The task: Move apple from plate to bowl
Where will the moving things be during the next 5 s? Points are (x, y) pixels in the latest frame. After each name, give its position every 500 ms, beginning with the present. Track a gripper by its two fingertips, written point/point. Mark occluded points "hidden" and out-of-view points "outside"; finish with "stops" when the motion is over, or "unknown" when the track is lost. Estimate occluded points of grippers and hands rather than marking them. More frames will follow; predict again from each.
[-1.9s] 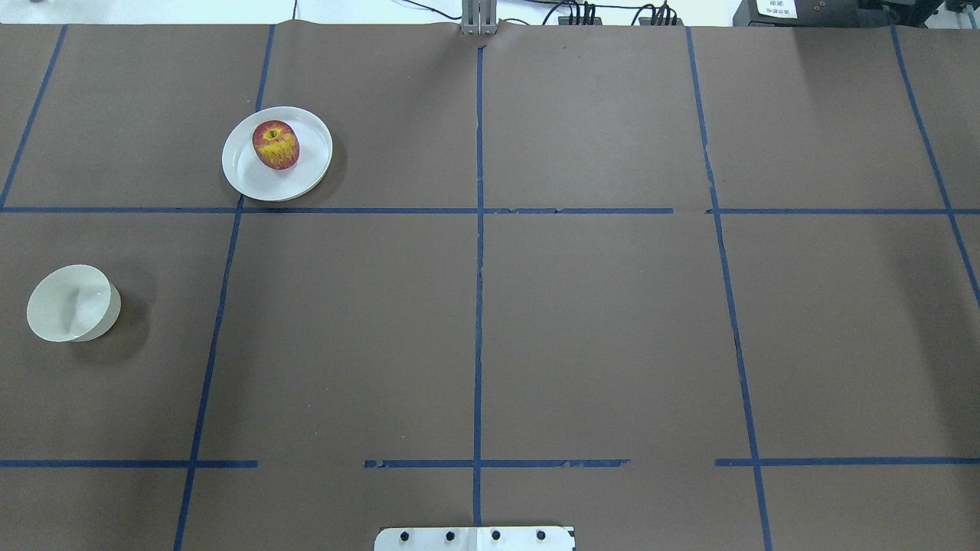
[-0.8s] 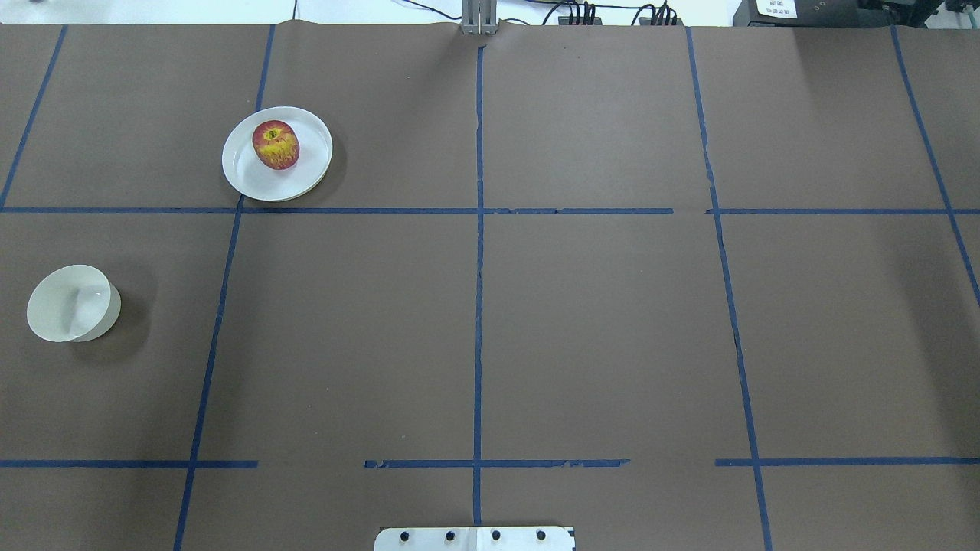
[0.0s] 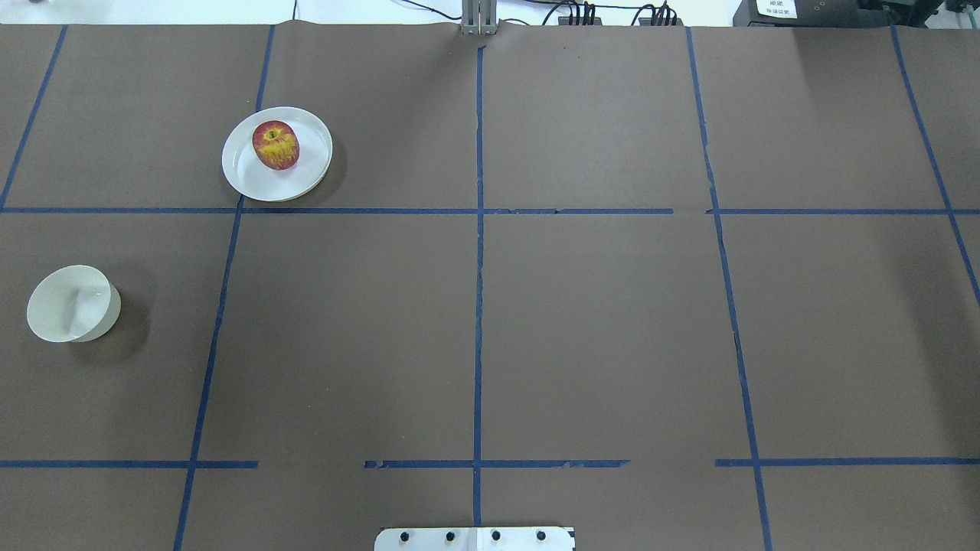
red and yellow apple: (276, 145) (276, 145) (276, 145) (276, 145) (276, 145) (276, 145) (276, 145) (271, 138) (227, 114) (109, 153) hidden
robot's left gripper: outside (131, 111)/(193, 108) (201, 129)/(258, 125) (230, 133)/(284, 129) (241, 141)/(294, 137) (247, 151)/(298, 147) (254, 155)/(302, 152) (261, 149)/(299, 147) (212, 122)/(254, 119) (88, 165)/(136, 167) outside

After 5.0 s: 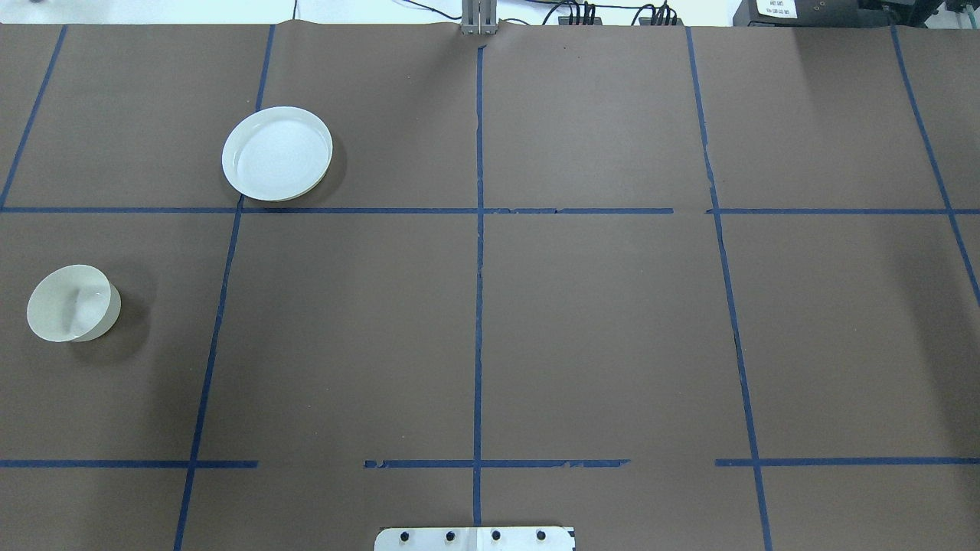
red and yellow apple: hidden hidden (35, 286) (51, 287) (66, 288) (78, 293) stops
robot's left gripper: outside outside/(5, 260) (21, 300)/(65, 299) (48, 303)/(90, 303) (57, 298)/(99, 298) (51, 297)/(103, 297) (49, 298)/(103, 297) outside/(39, 278) outside outside outside

